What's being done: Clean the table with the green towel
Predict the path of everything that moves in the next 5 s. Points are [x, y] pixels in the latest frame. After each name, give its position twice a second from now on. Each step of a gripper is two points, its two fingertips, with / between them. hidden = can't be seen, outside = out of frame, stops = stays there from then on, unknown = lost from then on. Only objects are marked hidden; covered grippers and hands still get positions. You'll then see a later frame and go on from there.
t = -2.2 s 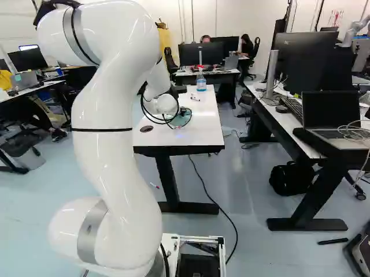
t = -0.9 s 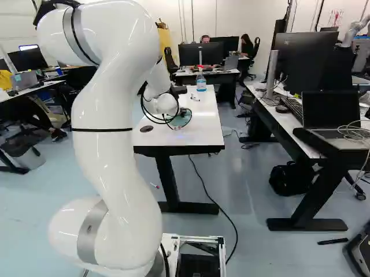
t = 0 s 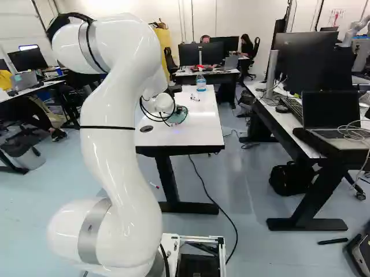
green towel: [175, 115] [169, 117] [166, 119] [170, 121] [174, 121] [177, 119] [181, 117] [177, 115] [171, 116] [167, 118] [169, 120]
robot's right gripper: [177, 114]/[180, 114] [170, 115]/[173, 115] [169, 118]/[171, 118] [171, 120]/[174, 120] [178, 121]/[181, 121] [184, 119]/[187, 119] [184, 116]/[186, 115] [179, 114]/[181, 114] [172, 114]/[174, 114] [169, 117]/[171, 117] [172, 119]/[175, 118]

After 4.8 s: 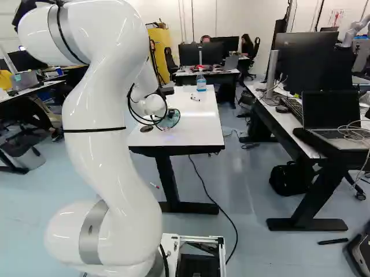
green towel: [166, 119] [172, 120] [177, 120] [178, 121] [176, 123] [175, 125] [176, 129] [181, 128] [189, 128] [197, 130] [207, 130]
robot's right gripper: [170, 119]/[172, 118] [176, 119]/[179, 118] [182, 118]/[185, 118] [182, 118]/[185, 118] [179, 122]/[182, 121] [177, 128]/[180, 128] [179, 130]/[182, 130] [183, 126]/[186, 126] [190, 127]/[193, 127] [199, 130]/[202, 130] [208, 130]/[212, 130]

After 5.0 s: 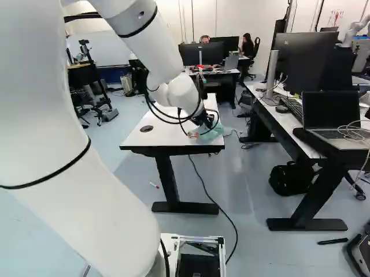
green towel: [207, 130] [211, 129] [212, 129] [208, 127] [202, 125] [192, 123] [183, 121] [174, 121] [164, 121] [155, 122] [147, 124]
robot's right gripper: [209, 130]/[212, 130] [213, 128]/[216, 128] [213, 128]/[216, 128] [211, 128]/[215, 128] [203, 123]/[206, 123] [194, 118]/[197, 117] [184, 121]/[187, 121] [175, 120]/[179, 120] [167, 120]/[170, 120] [158, 120]/[161, 120] [149, 123]/[152, 122]

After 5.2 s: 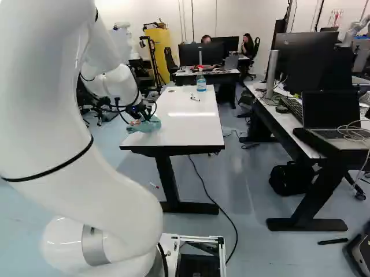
green towel: [145, 124] [146, 130] [146, 134] stops
robot's right gripper: [148, 123]/[151, 123] [142, 123]/[156, 122] [137, 122]/[160, 121] [137, 122]/[160, 121] [138, 123]/[162, 121] [142, 123]/[165, 122] [147, 125]/[170, 124] [152, 127]/[176, 127] [156, 130]/[180, 129] [157, 132]/[183, 132] [158, 133]/[184, 133]

